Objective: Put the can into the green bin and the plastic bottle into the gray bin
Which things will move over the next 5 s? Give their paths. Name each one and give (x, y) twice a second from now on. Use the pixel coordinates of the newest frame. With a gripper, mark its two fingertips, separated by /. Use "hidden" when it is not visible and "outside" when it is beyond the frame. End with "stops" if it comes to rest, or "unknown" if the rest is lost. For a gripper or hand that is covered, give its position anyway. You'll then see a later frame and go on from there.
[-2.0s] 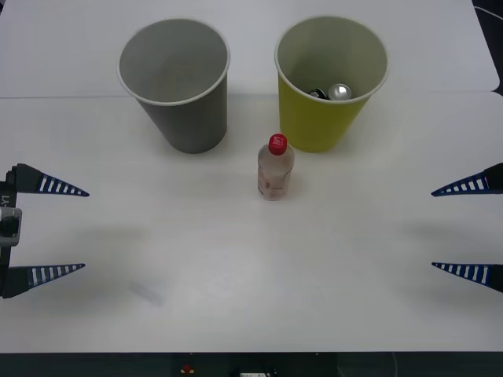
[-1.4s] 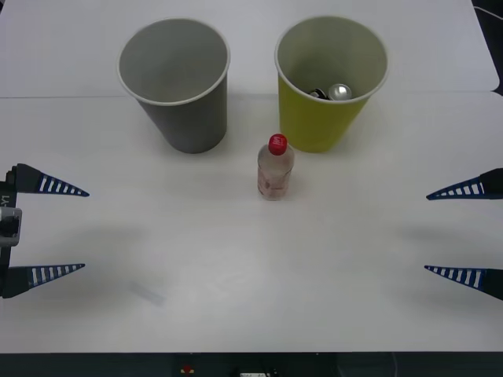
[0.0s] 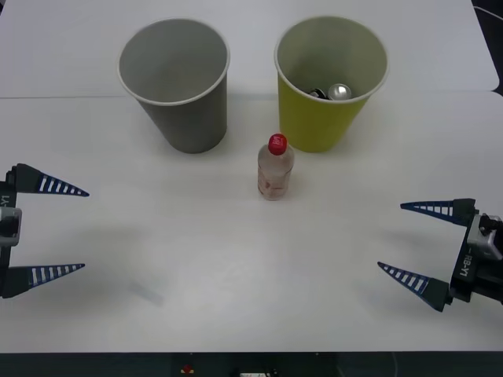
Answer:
robot's right gripper: (383, 261)/(404, 207) (365, 263)/(387, 216) (335, 254)/(359, 211) (308, 236)/(334, 197) (289, 215)/(318, 179) (267, 192)/(299, 159) (256, 180)/(290, 147) (245, 172)/(281, 141) (252, 158)/(265, 146) (252, 157)/(260, 149) (261, 163)/(269, 155)

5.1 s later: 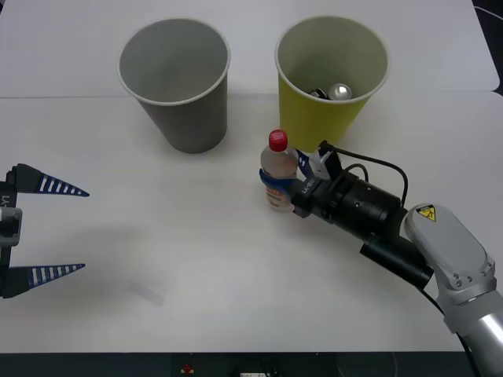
clear plastic bottle with red cap: (280, 171) (294, 170) (312, 168) (322, 164) (323, 146) (313, 113) (284, 75) (250, 34) (212, 6) (182, 0) (162, 1)
robot's right gripper: (263, 163)/(271, 155) (277, 166)/(284, 157) (294, 165)/(300, 155) (303, 161)/(310, 150) (304, 148)/(311, 137) (291, 112)/(299, 100) (259, 69)/(267, 58) (224, 26)/(233, 15) outside outside outside

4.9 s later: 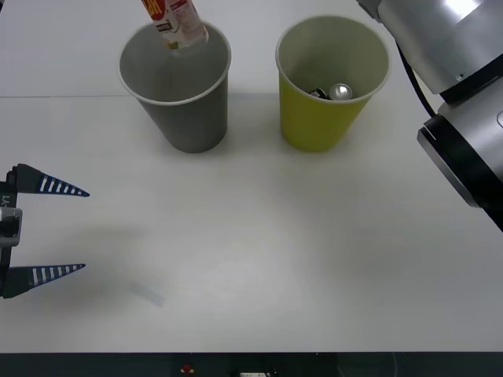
clear plastic bottle with red cap: (163, 0) (155, 8) (165, 63) (172, 93) (177, 102) (180, 105) stops
robot's right gripper: outside outside outside outside outside outside (158, 10)/outside (193, 64)/(229, 12) (219, 104)/(253, 47) (244, 136)/(273, 76) (279, 177)/(299, 116)

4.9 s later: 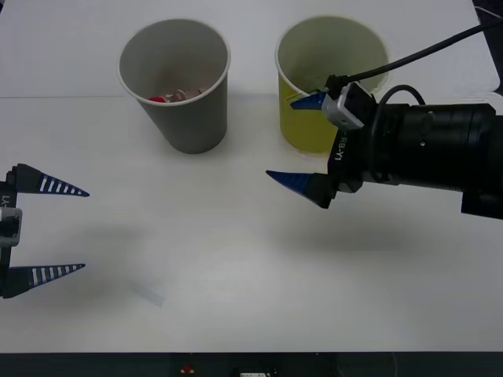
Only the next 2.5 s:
robot's right gripper: (271, 168)/(293, 107) (301, 198)/(318, 138) (326, 227)/(339, 167) (355, 244)/(365, 184) (378, 257)/(382, 194) (388, 264)/(390, 199)

